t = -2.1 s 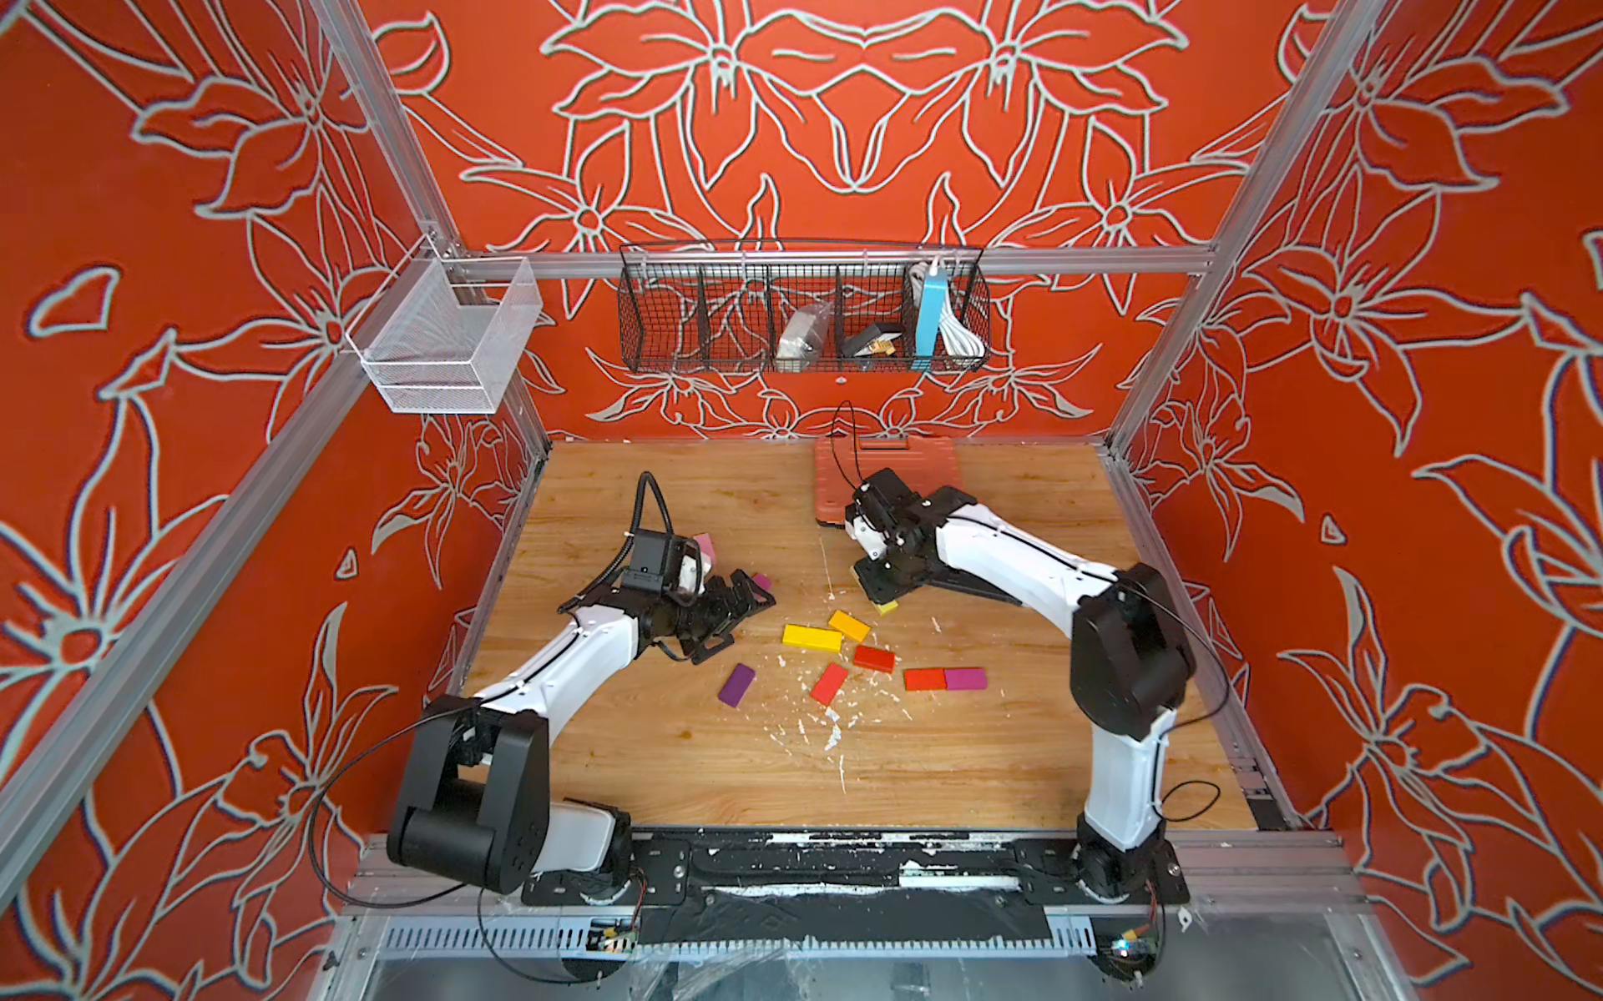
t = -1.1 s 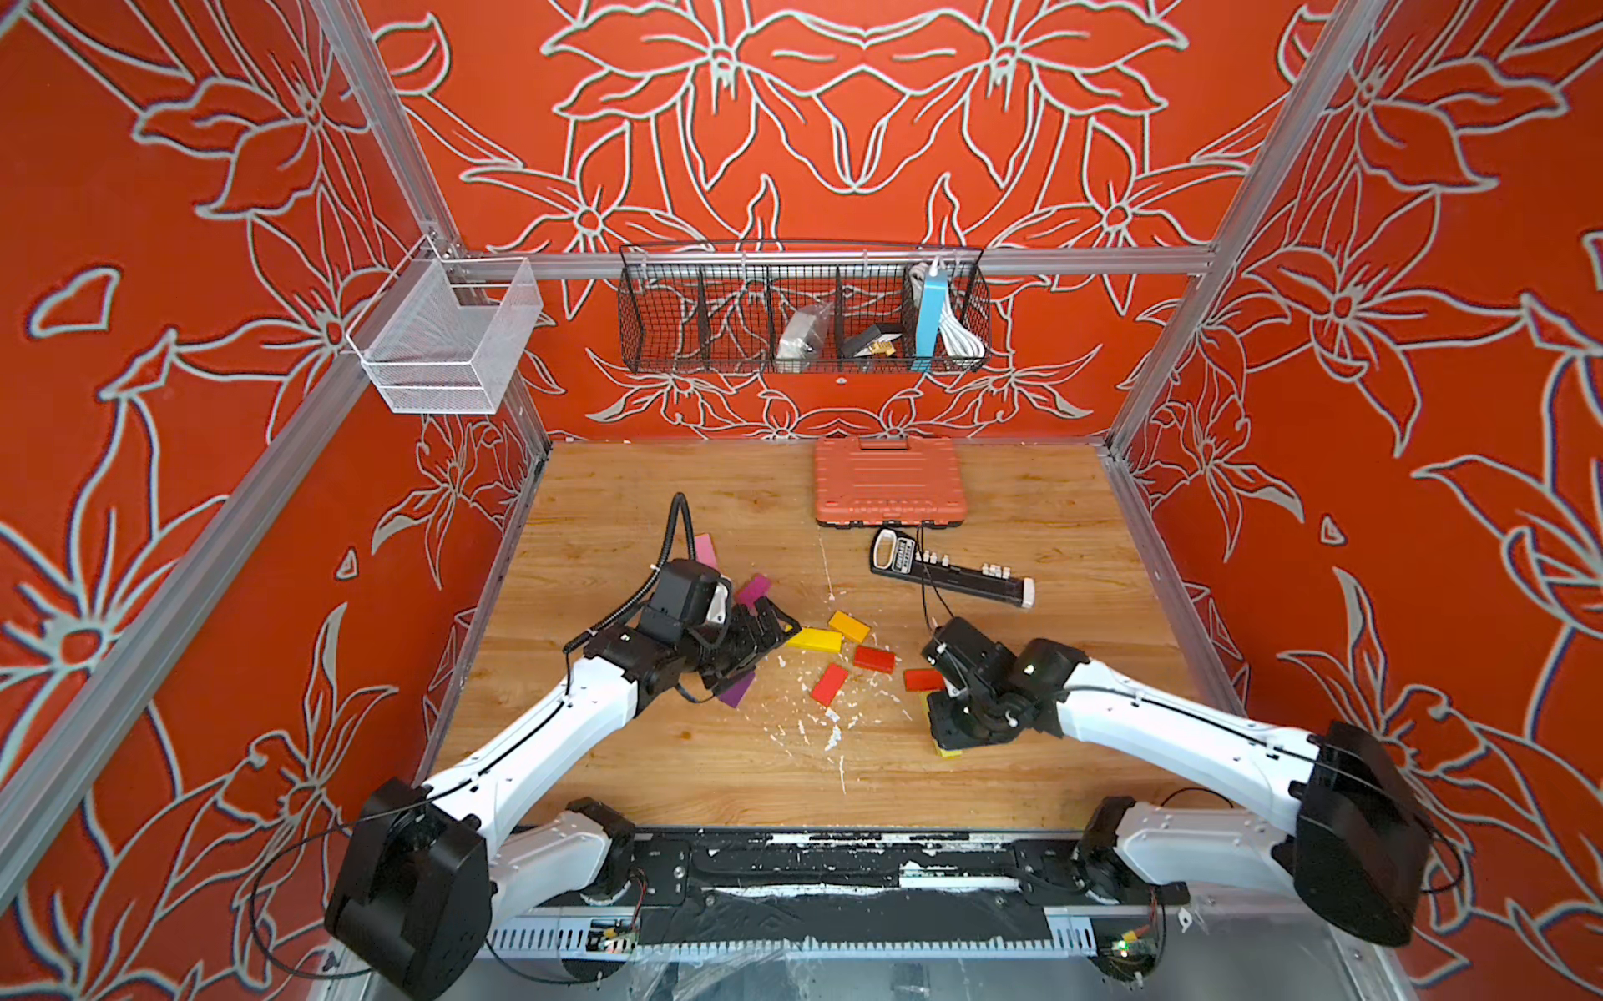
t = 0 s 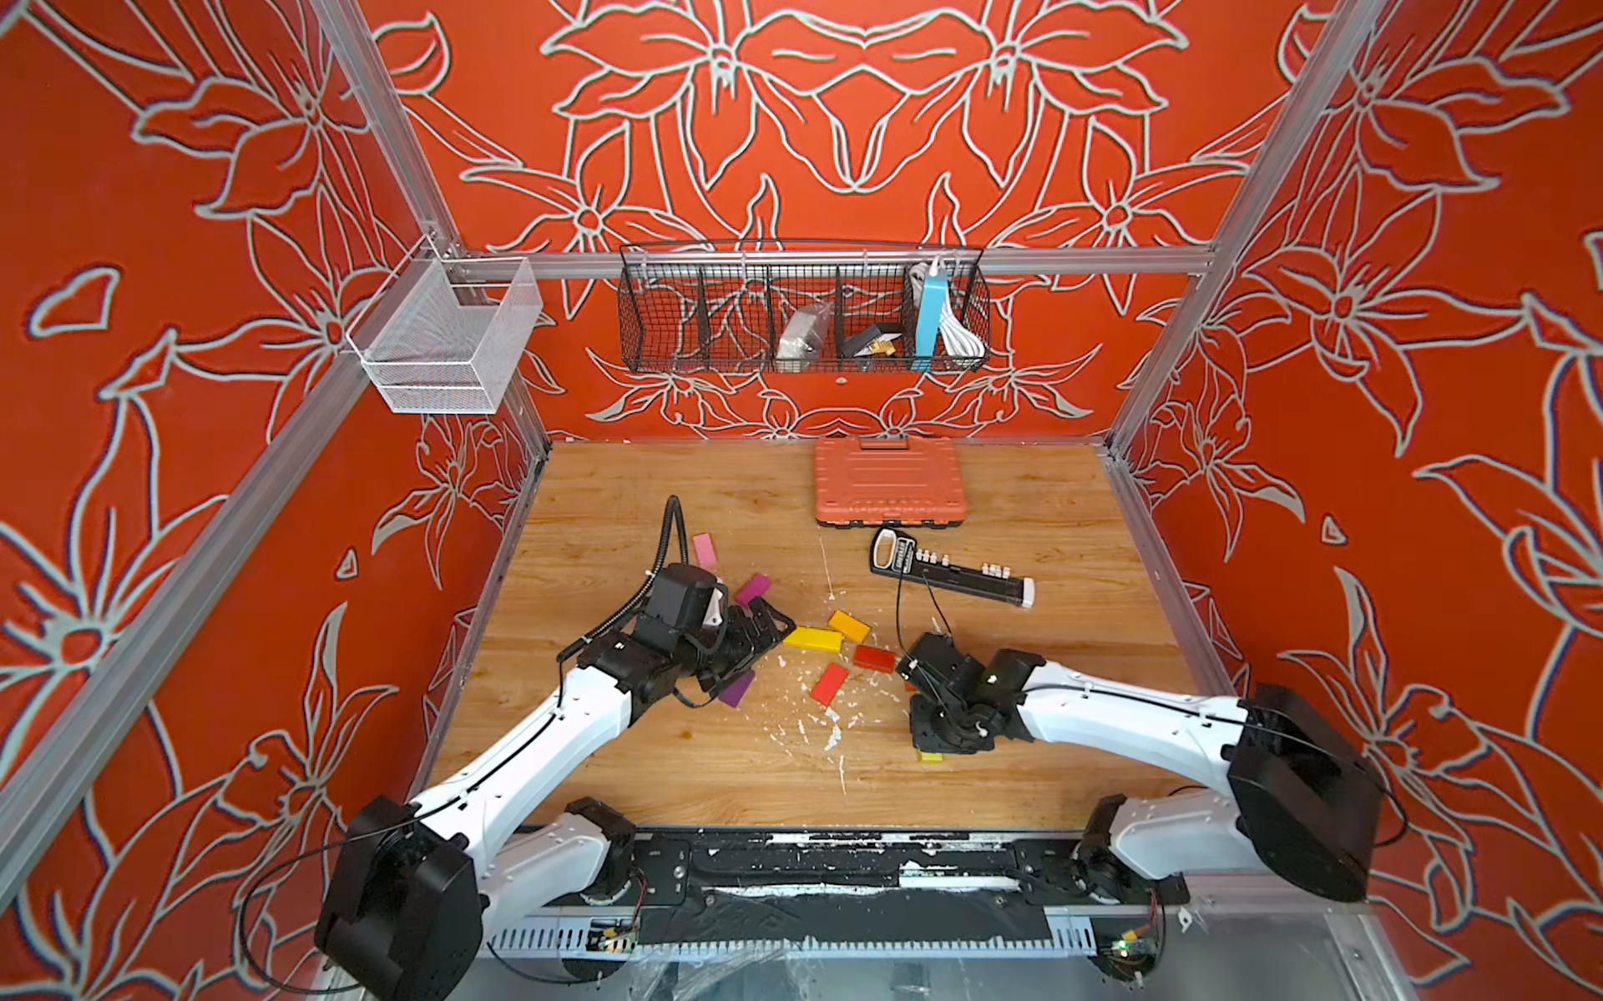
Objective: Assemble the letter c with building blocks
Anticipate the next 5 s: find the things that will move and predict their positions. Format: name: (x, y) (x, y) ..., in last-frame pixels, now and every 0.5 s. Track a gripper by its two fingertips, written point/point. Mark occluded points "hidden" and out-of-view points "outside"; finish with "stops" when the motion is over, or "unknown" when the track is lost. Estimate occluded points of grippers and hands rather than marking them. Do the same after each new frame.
robot's right gripper: (919, 735)/(937, 736) (917, 737)/(941, 738) (916, 735)/(938, 736) (912, 732)/(933, 733) (906, 731)/(935, 732) (910, 728)/(933, 729) (910, 726)/(933, 727) (911, 725)/(933, 726) (900, 722)/(939, 724) (913, 697)/(973, 699) (948, 684)/(1010, 685)

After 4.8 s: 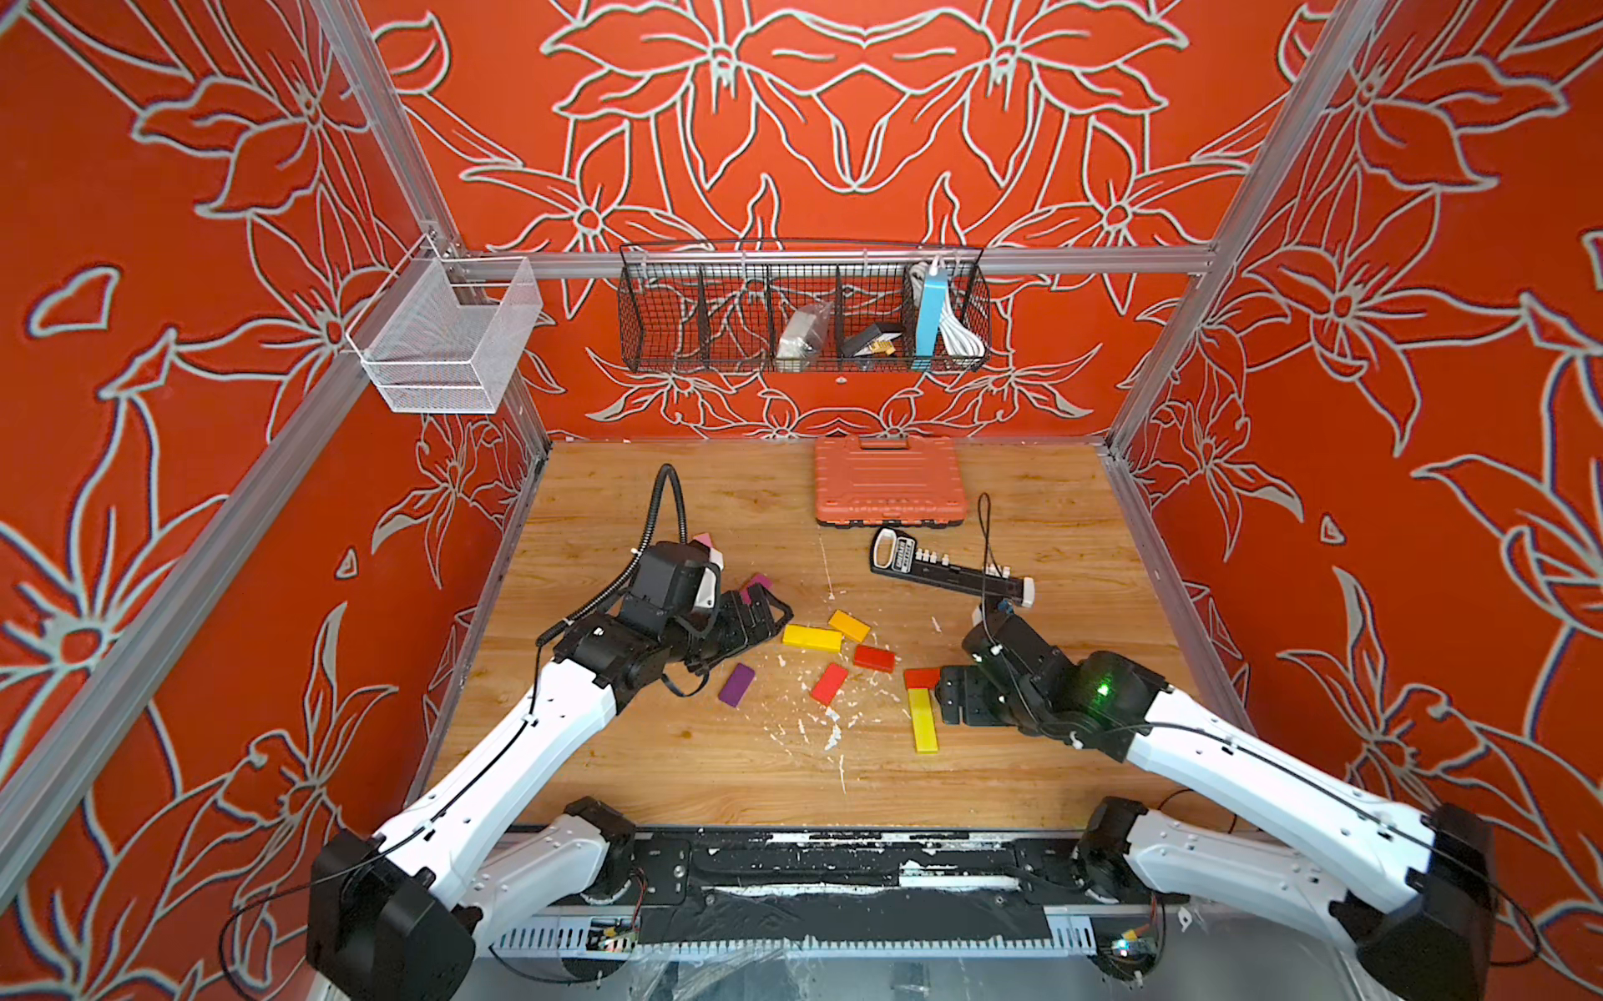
robot's left gripper: (741, 641)/(791, 614) (753, 632)/(807, 613) (778, 648)/(836, 646) (799, 677)/(855, 685) (808, 675)/(856, 685) (811, 685)/(851, 696) (816, 687)/(842, 695) (820, 687)/(838, 693) (860, 694)/(878, 704) (877, 716)/(894, 730) (902, 733)/(918, 749)
robot's right gripper: (938, 690)/(1000, 690) (953, 678)/(1016, 681) (947, 679)/(1007, 686) (937, 672)/(997, 683) (950, 677)/(1008, 691) (955, 683)/(1013, 698) (957, 681)/(1018, 699) (963, 679)/(1024, 699) (996, 657)/(1053, 692) (1004, 668)/(1054, 711) (1021, 675)/(1070, 722)

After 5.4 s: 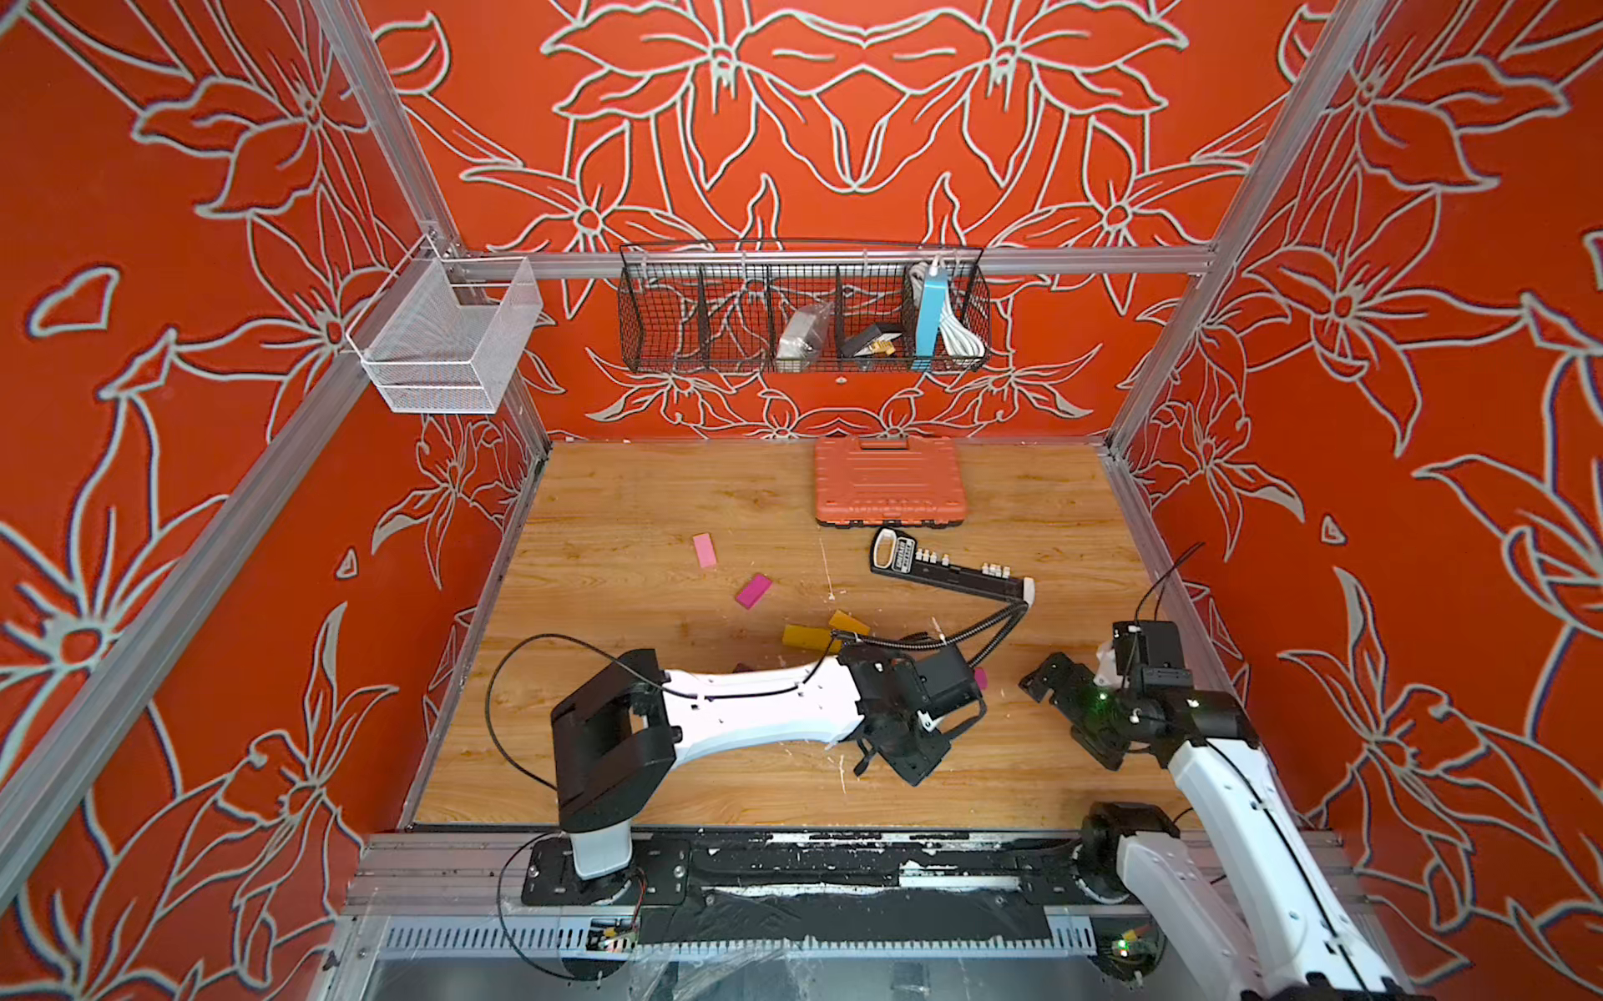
robot's left gripper: (908, 746)/(924, 762) (934, 767)/(948, 785) (937, 773)/(955, 797) (926, 767)/(954, 801) (877, 695)/(918, 724) (791, 659)/(838, 672) (768, 662)/(817, 669) (760, 667)/(810, 671) (753, 667)/(806, 669) stops
robot's right gripper: (1023, 683)/(1071, 731) (1022, 694)/(1069, 743) (1022, 694)/(1070, 743) (1021, 699)/(1067, 746) (995, 712)/(1042, 745) (980, 729)/(1035, 741) (952, 729)/(1013, 721) (955, 751)/(1019, 738) (923, 776)/(984, 755) (919, 790)/(976, 769) (917, 792)/(971, 774)

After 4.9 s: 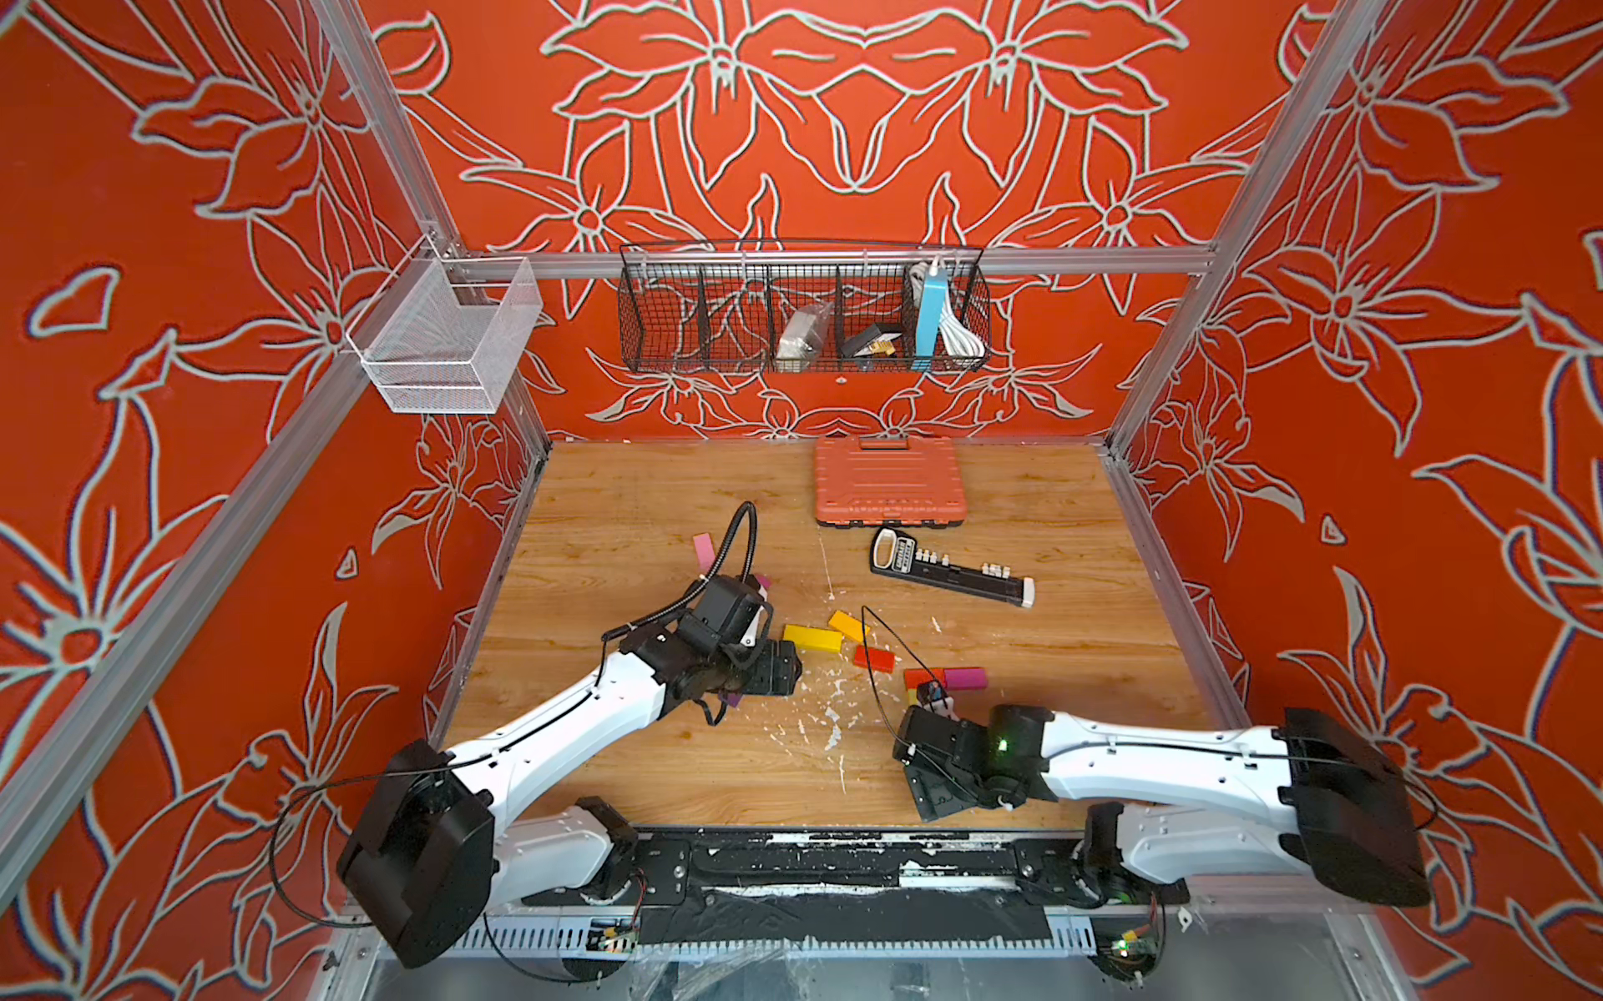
robot's right gripper: (918, 791)/(972, 773) (920, 797)/(971, 779) (927, 796)/(967, 783) (925, 777)/(968, 771) (923, 776)/(966, 771) (919, 774)/(961, 771) (920, 771)/(963, 769) (920, 770)/(963, 768) (920, 767)/(963, 766) (912, 765)/(970, 764) (922, 739)/(989, 743)

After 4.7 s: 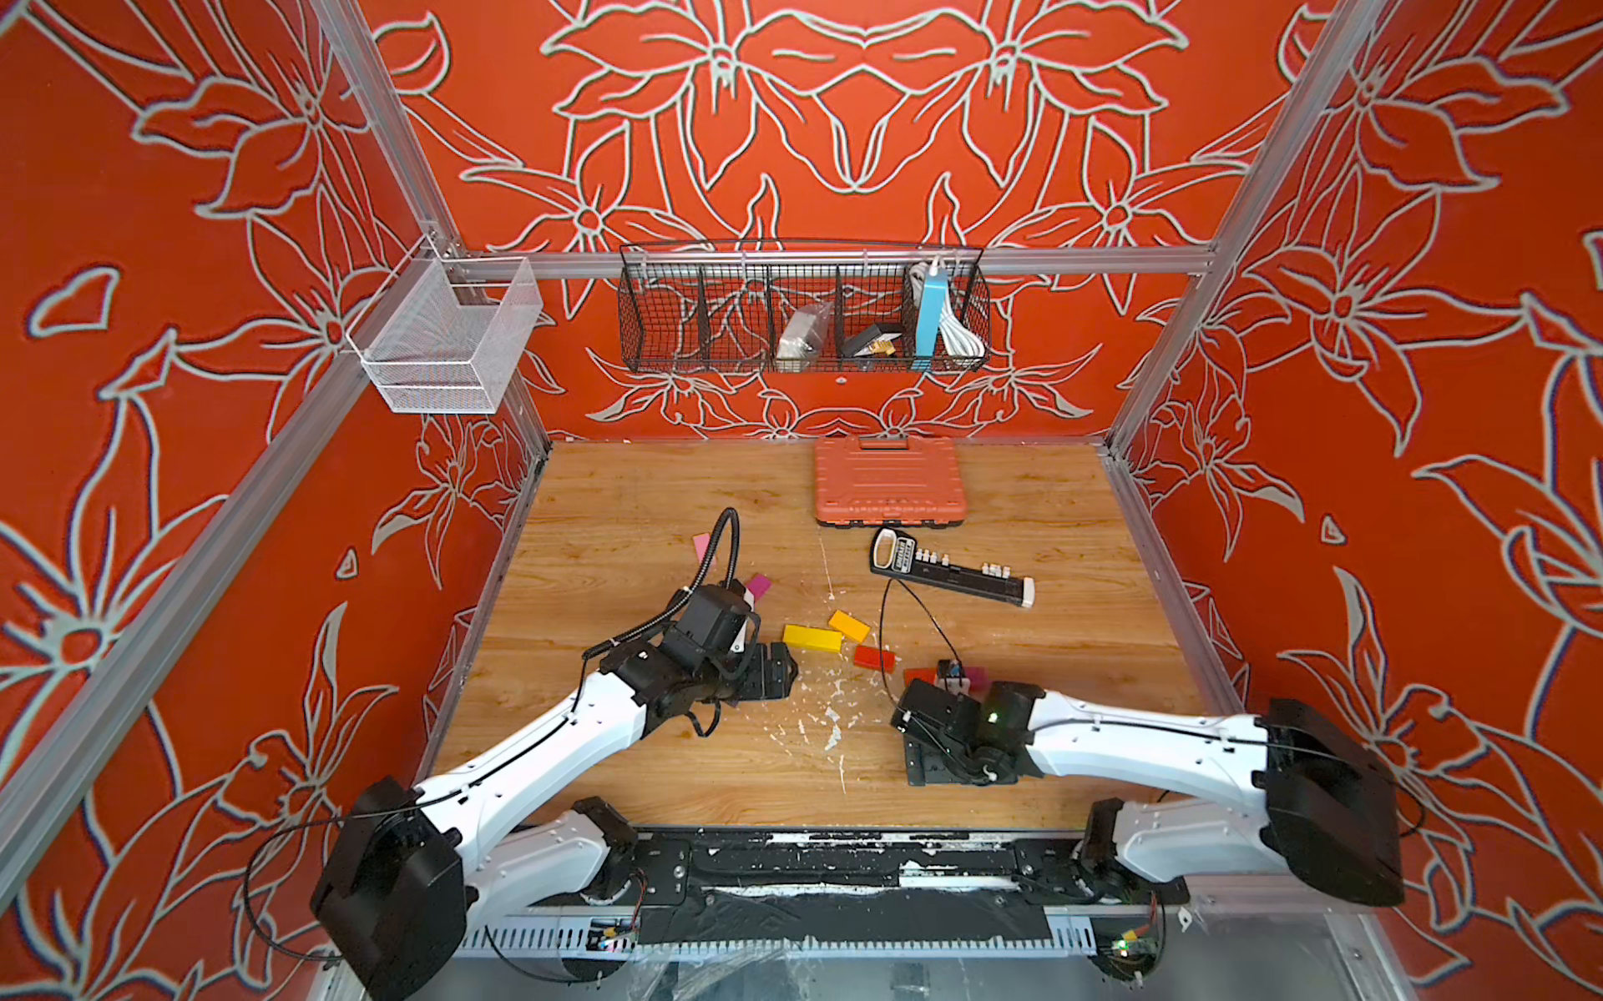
robot's left gripper: (740, 673)/(796, 669) (725, 655)/(786, 638) (703, 683)/(759, 646) (693, 714)/(737, 661) (705, 705)/(746, 652) (708, 716)/(749, 666) (716, 715)/(752, 672) (723, 702)/(749, 675) (797, 649)/(833, 635) (930, 689)/(972, 687) (972, 717)/(1014, 721)
robot's right gripper: (915, 761)/(978, 760) (926, 719)/(993, 729) (935, 705)/(1003, 714) (934, 704)/(1000, 707) (930, 707)/(995, 709) (936, 699)/(1000, 705) (942, 694)/(1007, 701) (947, 694)/(1012, 702) (1007, 651)/(1065, 689) (1047, 650)/(1090, 704) (1058, 649)/(1100, 705)

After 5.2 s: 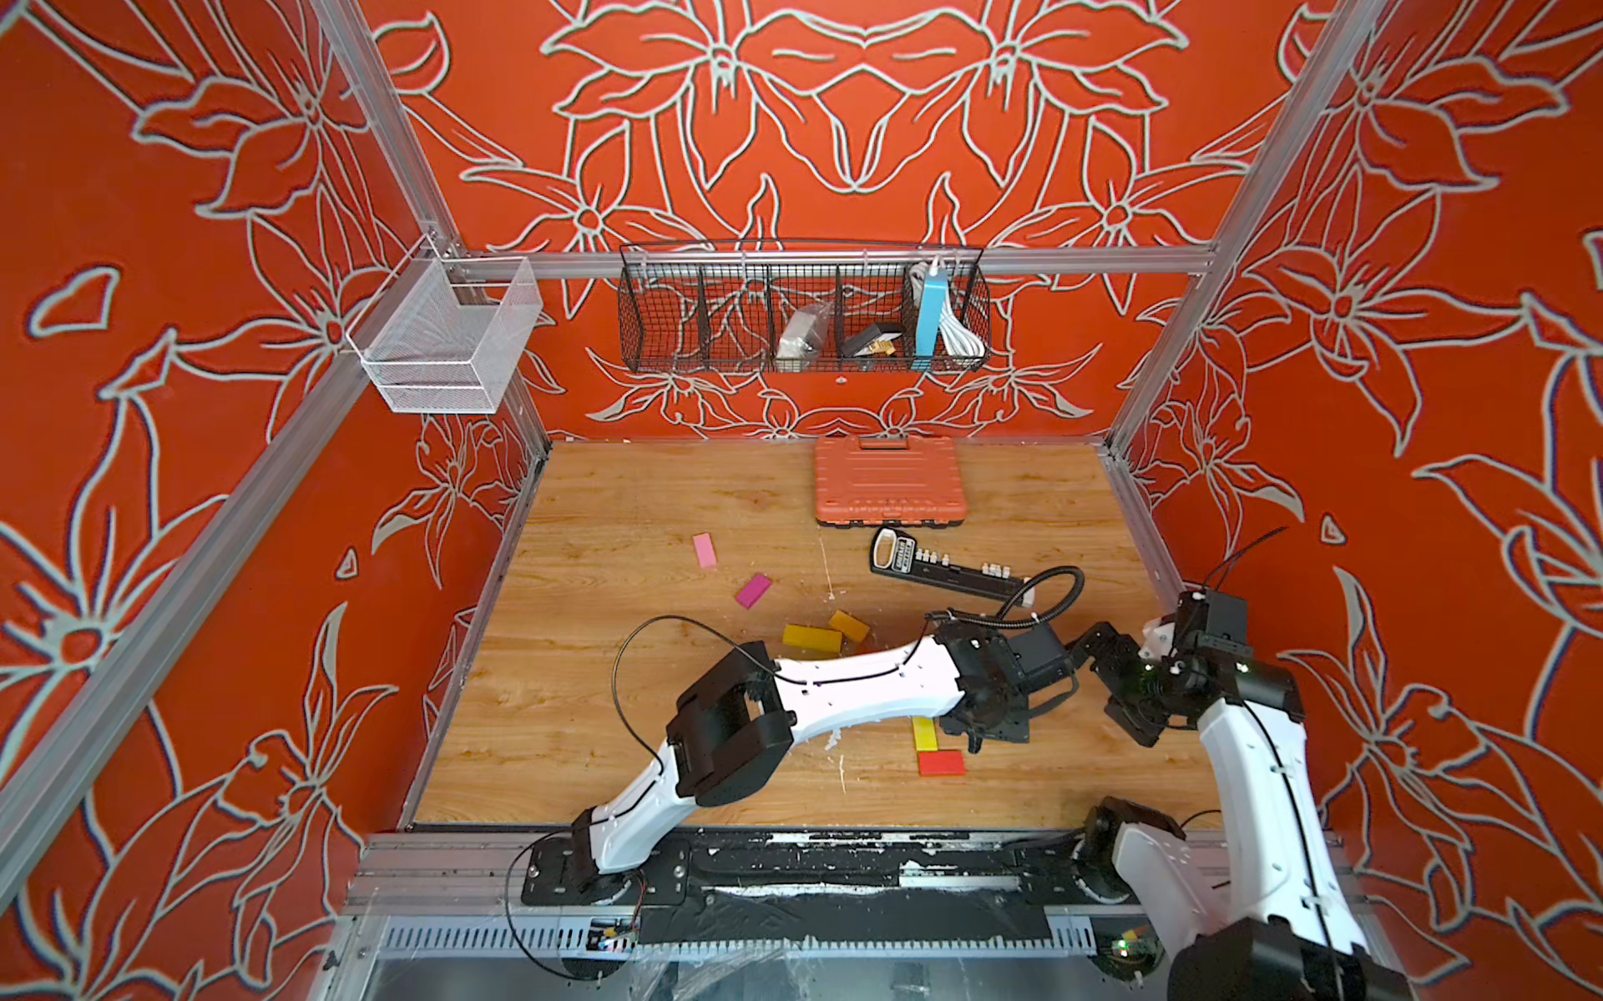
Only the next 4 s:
robot's left gripper: (971, 721)/(1013, 725) (973, 749)/(1016, 755) (968, 756)/(1023, 765) (964, 727)/(1025, 745) (870, 653)/(933, 655) (796, 646)/(855, 638) (788, 658)/(845, 648) stops
robot's right gripper: (1061, 651)/(1105, 706) (1073, 659)/(1123, 712) (1073, 658)/(1123, 711) (1066, 659)/(1112, 709) (1004, 688)/(1051, 720) (983, 735)/(1043, 749) (976, 748)/(1037, 755) (968, 754)/(1027, 758) (976, 756)/(1023, 760)

